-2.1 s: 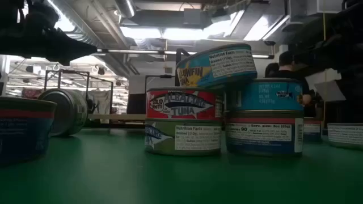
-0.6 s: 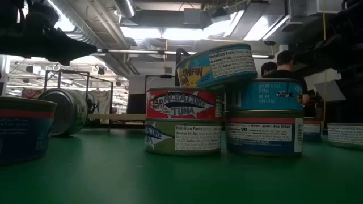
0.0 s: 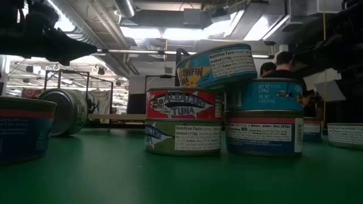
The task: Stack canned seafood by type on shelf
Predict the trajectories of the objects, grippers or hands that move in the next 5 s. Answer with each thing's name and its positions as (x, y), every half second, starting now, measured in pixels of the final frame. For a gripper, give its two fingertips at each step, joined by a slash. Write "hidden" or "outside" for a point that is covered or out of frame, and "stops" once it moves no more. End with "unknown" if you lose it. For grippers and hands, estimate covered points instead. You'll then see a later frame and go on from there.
green tuna can: (62, 112) (62, 112) (62, 112) (62, 112) (62, 112) (62, 112) (62, 112) (62, 112) (62, 112) (89, 98) (117, 84)
robot's left gripper: (96, 48)/(95, 48) (96, 48)/(95, 47) (96, 40)/(95, 40) (96, 42)/(96, 40) (98, 25)/(94, 14) (114, 32)/(107, 24) (91, 63)/(76, 58) (77, 81)/(59, 79) (74, 94)/(55, 95) (70, 101)/(57, 103) (114, 75)/(107, 77)

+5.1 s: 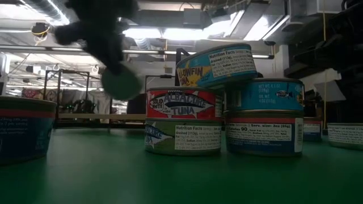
green tuna can: (122, 81) (158, 79) hidden hidden hidden hidden hidden hidden hidden hidden hidden
robot's left gripper: (127, 69)/(122, 73) (157, 71)/(157, 77) (169, 92)/(168, 99) (177, 97)/(175, 106) (176, 98)/(174, 107) (180, 94)/(178, 105) (179, 95)/(175, 108) (179, 93)/(176, 107) (174, 93)/(169, 106) (148, 64)/(152, 66) (125, 27)/(121, 16)

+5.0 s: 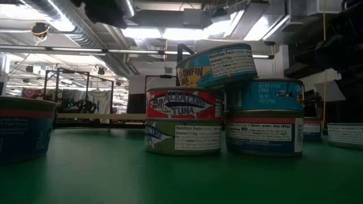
light blue yellowfin tuna can: hidden hidden hidden hidden hidden hidden (45, 85) (122, 82) (140, 98) (142, 103) (145, 106)
robot's left gripper: (125, 27)/(121, 16) (22, 46)/outside outside outside outside outside (62, 70)/(46, 70) (133, 77)/(129, 82) (138, 94)/(135, 101) (141, 100)/(136, 108) (142, 101)/(137, 111)

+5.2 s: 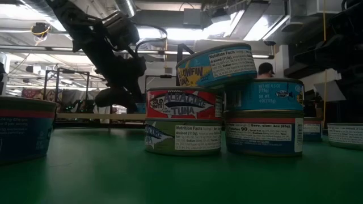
light blue yellowfin tuna can: (216, 67) (216, 67) (216, 67) (216, 67) (216, 67) (216, 67) (216, 67) (210, 66) (209, 65) (209, 63) (211, 50)
robot's left gripper: (142, 100)/(137, 110) (148, 81)/(149, 89) (155, 42)/(153, 40) outside outside/(277, 2) (239, 11)/(253, 41) (230, 50)/(237, 87) (224, 55)/(231, 93) (223, 55)/(231, 93) (223, 58)/(228, 86) (228, 47)/(233, 67)
robot's right gripper: (295, 56)/(295, 57) (297, 54)/(296, 54) (307, 34)/(300, 41) (310, 25)/(292, 42) (311, 27)/(293, 45) (311, 35)/(293, 51) stops

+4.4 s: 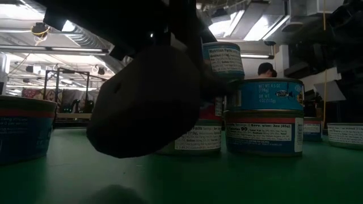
light blue yellowfin tuna can: (209, 65) (212, 57) (206, 23) hidden (140, 31) (143, 50) (147, 73) (149, 86) (148, 91) (147, 95) (146, 97)
light blue yellowfin tuna can: (264, 95) (269, 94) (273, 94) stops
dark blue can with red stripe: (264, 133) (269, 133) (273, 134) stops
robot's left gripper: (223, 56)/(229, 89) (226, 53)/(231, 73) (230, 12)/(236, 29) outside (150, 17)/(150, 25) (143, 71)/(140, 79) (153, 80)/(151, 86) (156, 90)/(154, 95) (157, 93)/(154, 100) (157, 93)/(153, 103) (157, 88)/(153, 98)
robot's right gripper: (311, 34)/(293, 50) (311, 34)/(293, 50) (311, 34)/(293, 50) (311, 34)/(293, 50) (312, 36)/(293, 52) (311, 38)/(293, 53) (312, 39)/(294, 54) (312, 45)/(294, 59) stops

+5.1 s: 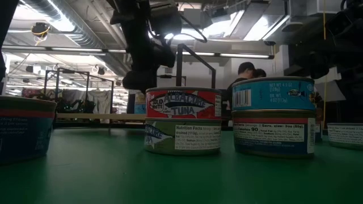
light blue yellowfin tuna can: (273, 93) (273, 93) (273, 93) (273, 93) (273, 93) (273, 93) (266, 95) (256, 96) (246, 97) (245, 96) (247, 93)
dark blue can with red stripe: (273, 134) (273, 134) (273, 134) (273, 134) (273, 134) (273, 134) (266, 133) (256, 132) (246, 131) stops
robot's left gripper: (154, 89)/(151, 99) (157, 72)/(155, 81) (156, 51)/(155, 56) outside outside (267, 50)/(281, 49) (249, 81)/(253, 86) (248, 85)/(249, 90) (250, 85)/(250, 85) (259, 76)/(259, 76) (264, 67)/(264, 67)
robot's right gripper: (312, 45)/(294, 59) (312, 45)/(294, 59) (314, 39)/(295, 54) (329, 13)/(302, 34) (323, 9)/(293, 28) (304, 12)/(277, 28) outside/(262, 0) outside (341, 48)/(291, 47) (319, 75)/(280, 65) (300, 76)/(270, 62)

